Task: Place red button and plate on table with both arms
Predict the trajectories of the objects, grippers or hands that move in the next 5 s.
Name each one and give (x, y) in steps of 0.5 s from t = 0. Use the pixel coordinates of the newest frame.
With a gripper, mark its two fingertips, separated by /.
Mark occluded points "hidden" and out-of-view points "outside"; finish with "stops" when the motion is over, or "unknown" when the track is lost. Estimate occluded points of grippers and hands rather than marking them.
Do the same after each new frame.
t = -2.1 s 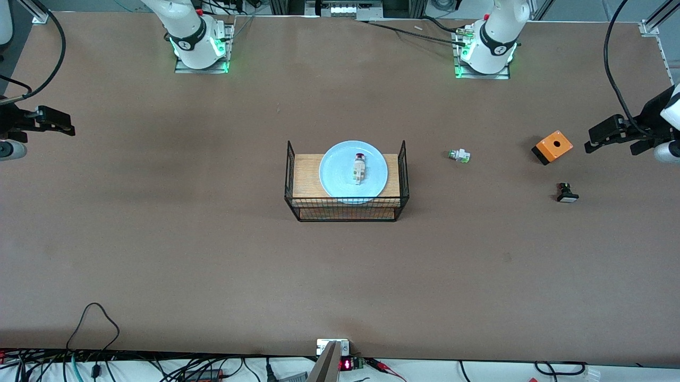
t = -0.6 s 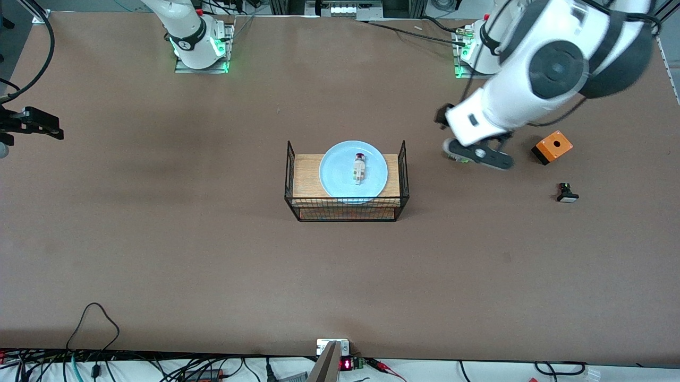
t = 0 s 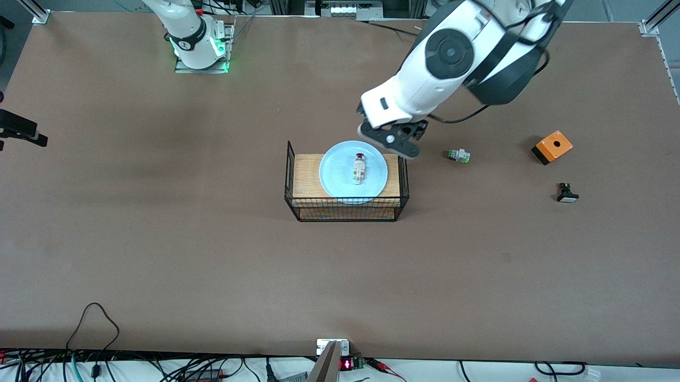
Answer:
red button with white body: (359, 168) (359, 168) hidden hidden hidden hidden hidden (489, 178) (539, 184) (543, 179) (536, 174)
robot's left gripper: (368, 119)/(400, 135) (347, 146)/(378, 159) (346, 163)/(376, 175) (344, 162)/(368, 173) (352, 167)/(362, 171) (366, 163)/(378, 167) (401, 150)/(415, 152) (484, 182)/(498, 182) (536, 185)/(550, 185) (546, 183)/(560, 184) (527, 169)/(539, 169)
robot's right gripper: (5, 147)/(46, 143) outside/(15, 136) (14, 147)/(49, 146) (124, 162)/(156, 169) (188, 167)/(218, 183) (240, 150)/(264, 174) (272, 153)/(300, 172) (285, 149)/(314, 168) (301, 145)/(330, 162) (306, 159)/(333, 174) (313, 164)/(331, 175)

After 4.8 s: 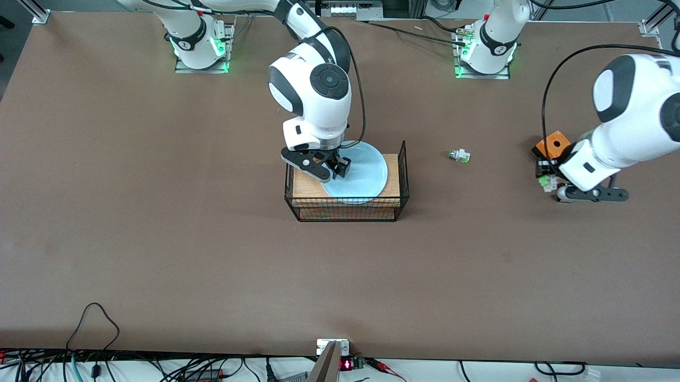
red button with white body: (546, 176) (522, 171) (516, 177) (508, 184) stops
light blue plate: (353, 172) (354, 172) (360, 173) (364, 171) (360, 163) (349, 145) (324, 117) (241, 87) (150, 104) (120, 149) (121, 172)
robot's left gripper: (538, 176)/(551, 176) (516, 169)/(527, 170) (511, 176)/(521, 176) (500, 184)/(510, 184) (493, 184)/(512, 185) (519, 181)/(551, 183) (565, 172)/(605, 173) (556, 170)/(597, 172) (556, 168)/(597, 169) (566, 173)/(608, 174) (579, 177)/(623, 177)
robot's right gripper: (309, 162)/(333, 176) (317, 164)/(331, 172) (325, 165)/(329, 167) (336, 157)/(337, 158) (331, 145)/(332, 145) (321, 124)/(322, 124) (302, 95)/(303, 95) (206, 68)/(207, 68) (104, 94)/(105, 94) (78, 140)/(79, 141) (81, 167)/(82, 167)

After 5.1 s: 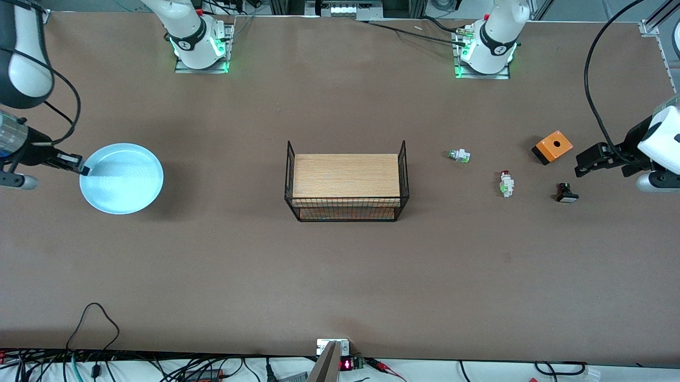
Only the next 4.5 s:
light blue plate: (121, 178) (147, 197) (161, 214) (169, 220) stops
robot's left gripper: (578, 173)/(621, 172) (580, 157)/(624, 157) (582, 160)/(626, 160) (582, 160)/(626, 160) (580, 161)/(624, 161) (576, 159)/(619, 159) stops
robot's right gripper: (86, 172)/(86, 172) (113, 191)/(114, 192) (129, 209)/(130, 209) (139, 216)/(142, 217) (124, 220)/(142, 221) (84, 191)/(117, 191) (14, 132)/(57, 132) outside/(25, 91) outside/(18, 62) outside/(35, 94)

